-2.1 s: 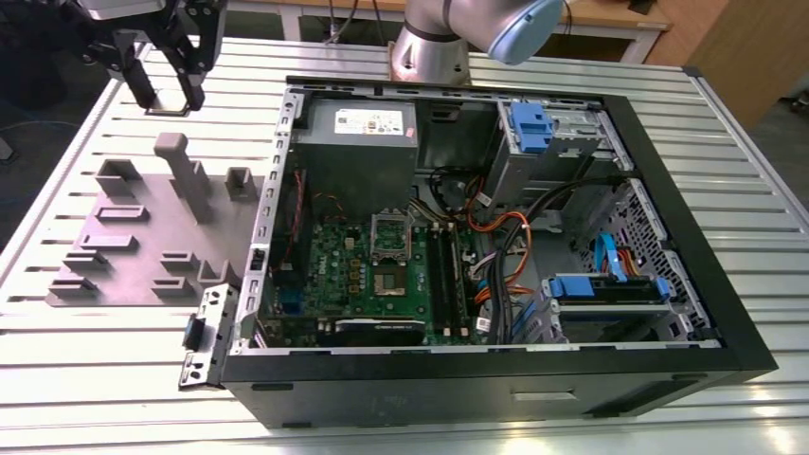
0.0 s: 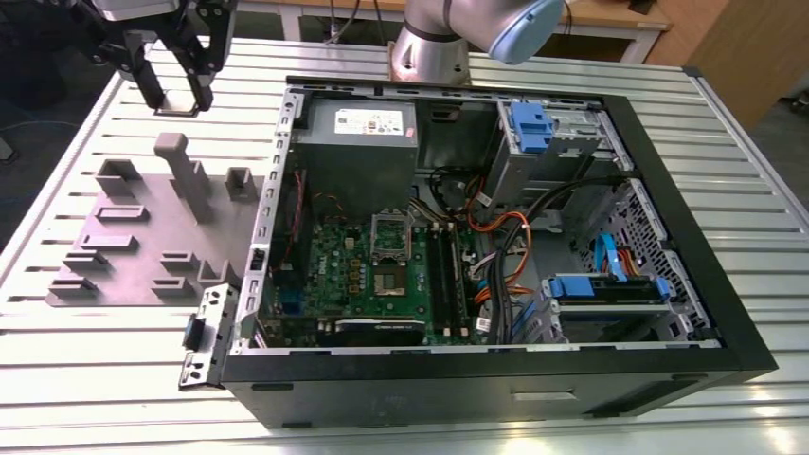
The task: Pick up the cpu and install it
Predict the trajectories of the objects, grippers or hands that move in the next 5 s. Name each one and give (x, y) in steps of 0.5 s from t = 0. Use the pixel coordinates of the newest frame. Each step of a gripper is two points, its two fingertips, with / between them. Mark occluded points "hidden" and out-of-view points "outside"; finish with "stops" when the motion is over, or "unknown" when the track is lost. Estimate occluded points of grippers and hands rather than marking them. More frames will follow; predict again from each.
square silver CPU: (178, 104) (180, 104) (182, 104) (184, 104) (187, 104) (189, 104) (191, 104) (193, 104) stops
gripper: (207, 113)/(165, 111) (209, 113)/(167, 111) (211, 113)/(169, 112) (214, 113)/(172, 112) (215, 113)/(173, 112) (217, 113)/(175, 112) (220, 113)/(178, 112) (222, 113)/(180, 112) stops

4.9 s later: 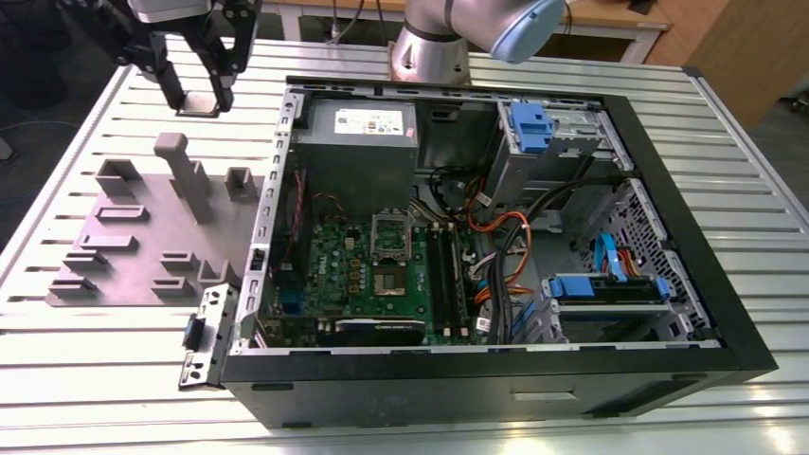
square silver CPU: (198, 104) (200, 104) (202, 104) (204, 105) (206, 106) (209, 106) (212, 107) (215, 108) (219, 109) stops
gripper: (227, 113)/(185, 112) (229, 114)/(187, 112) (231, 114)/(189, 112) (232, 114)/(190, 112) (235, 114)/(194, 112) (240, 114)/(198, 112) (240, 115)/(198, 114) (243, 117)/(201, 115) (247, 117)/(205, 116) (251, 118)/(209, 116) (254, 118)/(212, 116)

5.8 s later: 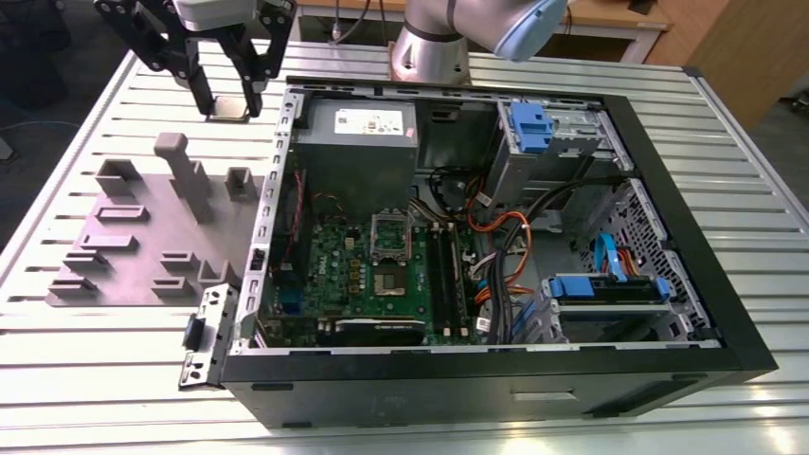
square silver CPU: (229, 109) (230, 109) (235, 109) (240, 109) (242, 109) (243, 110) (243, 111) (247, 111) (251, 112) stops
gripper: (256, 118)/(214, 116) (258, 118)/(216, 116) (262, 118)/(220, 117) (266, 118)/(225, 117) (269, 118)/(227, 117) (269, 119)/(228, 118) (269, 120)/(228, 118) (272, 120)/(231, 119) (278, 121)/(237, 119) (282, 121)/(241, 119) (285, 122)/(243, 120)

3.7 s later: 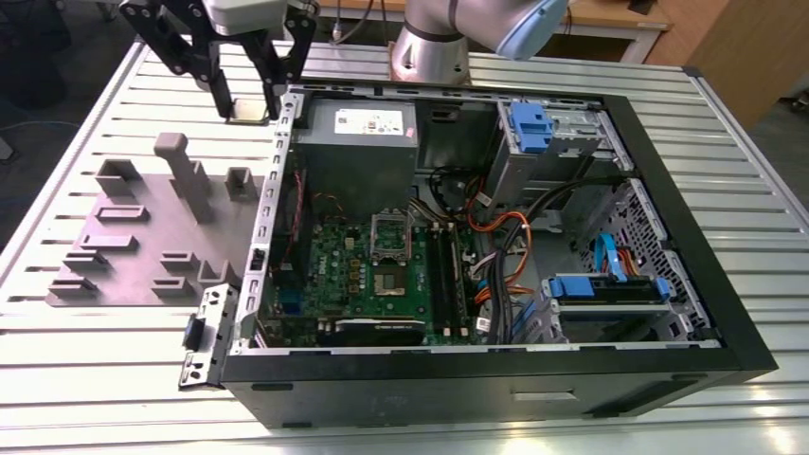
square silver CPU: (249, 111) (252, 112) (254, 114) (257, 115) (259, 116) (263, 117) (267, 119) (270, 120) (274, 122) (278, 126) (282, 130)
gripper: (275, 120)/(233, 119) (280, 121)/(238, 119) (283, 121)/(242, 119) (285, 122)/(243, 121) (285, 124)/(243, 123) (286, 126)/(244, 124) (290, 127)/(248, 126) (297, 128)/(255, 127) (301, 129)/(259, 128) (301, 134)/(258, 132) (308, 138)/(265, 136)

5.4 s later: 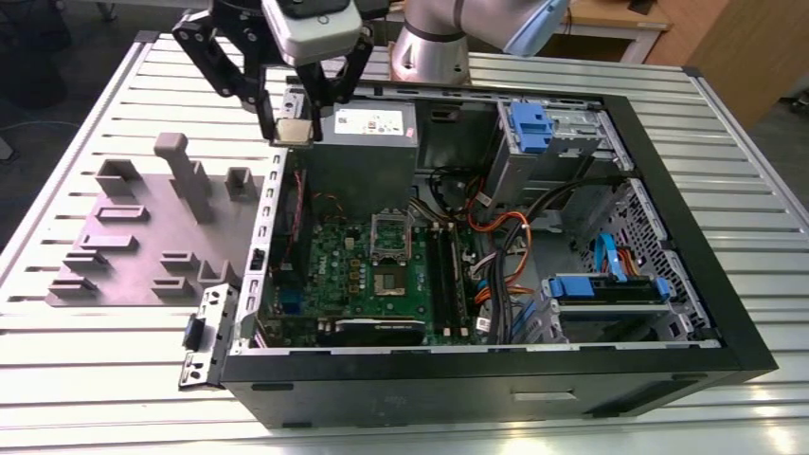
square silver CPU: (293, 133) (304, 135) (315, 137) (326, 139) (333, 140) (341, 141) (344, 142) (344, 142) (344, 143) (356, 146) (372, 147)
gripper: (318, 140)/(276, 139) (331, 143)/(289, 141) (342, 144)/(300, 143) (352, 146)/(309, 144) (360, 147)/(318, 146) (368, 148)/(325, 147) (369, 148)/(327, 147) (369, 148)/(327, 147) (369, 149)/(327, 148) (377, 151)/(335, 150) (396, 153)/(354, 152)

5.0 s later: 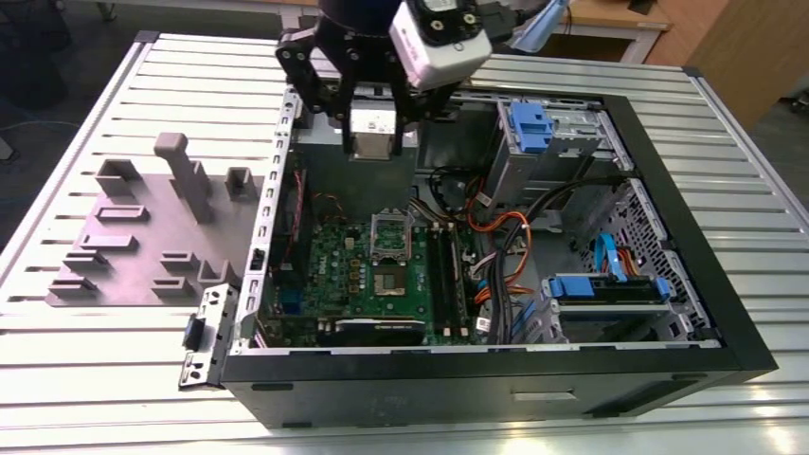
square silver CPU: (372, 147) (393, 148) (409, 148) (417, 148) (416, 149) (415, 150) (415, 152) (414, 156) (414, 159) (414, 162) (413, 166)
gripper: (396, 153)/(354, 152) (417, 154)/(375, 152) (436, 154)/(395, 153) (440, 154)/(399, 153) (439, 155)/(398, 153) (439, 155)/(398, 154) (438, 159)/(397, 157) (437, 162)/(397, 161) (437, 167)/(397, 165) stops

